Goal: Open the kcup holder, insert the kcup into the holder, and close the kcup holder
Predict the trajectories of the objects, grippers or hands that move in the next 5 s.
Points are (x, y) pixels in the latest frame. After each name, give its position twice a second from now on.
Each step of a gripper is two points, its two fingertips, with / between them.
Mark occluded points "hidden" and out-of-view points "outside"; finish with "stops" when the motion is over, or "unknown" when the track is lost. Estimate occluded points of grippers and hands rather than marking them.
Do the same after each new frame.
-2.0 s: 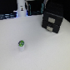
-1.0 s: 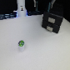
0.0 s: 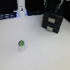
black k-cup holder drawer with silver handle: (53, 17) (53, 17) (53, 17) (53, 17) (53, 18) (53, 18) (53, 18) (53, 18) (52, 20) (52, 22) (51, 25)
robot gripper with teal fingertips: (45, 9)/(56, 12) (48, 11)/(57, 15) (48, 17)/(58, 20) (48, 20)/(57, 24) (47, 21)/(56, 24) (48, 21)/(56, 24) (48, 21)/(55, 24) (48, 22)/(55, 25) (47, 25)/(54, 28) (46, 28)/(53, 31) (44, 32)/(53, 36)

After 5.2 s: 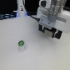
black k-cup holder drawer with silver handle: (51, 26) (50, 28) stops
robot gripper with teal fingertips: (44, 33)/(52, 38) (42, 35)/(52, 41) (40, 34)/(51, 42) (36, 32)/(46, 43) (32, 32)/(39, 45) (28, 33)/(32, 46) (25, 36)/(26, 49) (21, 39)/(20, 51) (20, 42)/(19, 54) (21, 42)/(20, 54) (22, 42)/(21, 51)

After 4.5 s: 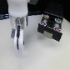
white k-cup with green lid: (21, 46) (22, 46) (23, 44) (30, 33) (36, 23) (43, 16) (49, 14) (52, 14) (53, 16) (52, 18) (52, 18)
robot gripper with teal fingertips: (21, 42)/(20, 54) (22, 42)/(21, 51) (23, 40)/(23, 46) (29, 29)/(31, 35) (36, 19)/(39, 24) (42, 11)/(46, 15) (48, 8)/(53, 12) (51, 9)/(56, 12) (51, 11)/(57, 14) (50, 13)/(56, 17) (50, 13)/(56, 17)

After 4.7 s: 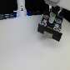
white k-cup with green lid: (52, 18) (52, 18) (52, 19) (52, 20) (51, 22) (51, 24) (51, 24) (51, 24) hidden hidden hidden
robot gripper with teal fingertips: (50, 13)/(56, 17) (51, 14)/(56, 17) (51, 14)/(56, 18) (50, 15)/(57, 19) (49, 17)/(57, 22) (48, 19)/(58, 23) (47, 19)/(58, 23) (45, 18)/(58, 23) (44, 23)/(57, 28) (44, 29)/(56, 34) (43, 34)/(55, 39)

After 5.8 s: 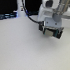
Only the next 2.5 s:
black k-cup holder drawer with silver handle: (51, 26) (51, 24) (52, 22) (52, 20) (52, 19) (53, 18)
robot gripper with teal fingertips: (45, 34)/(55, 37) (47, 33)/(57, 34) (50, 30)/(60, 31) (53, 28)/(62, 27) (56, 24)/(64, 23) (58, 22)/(65, 20)

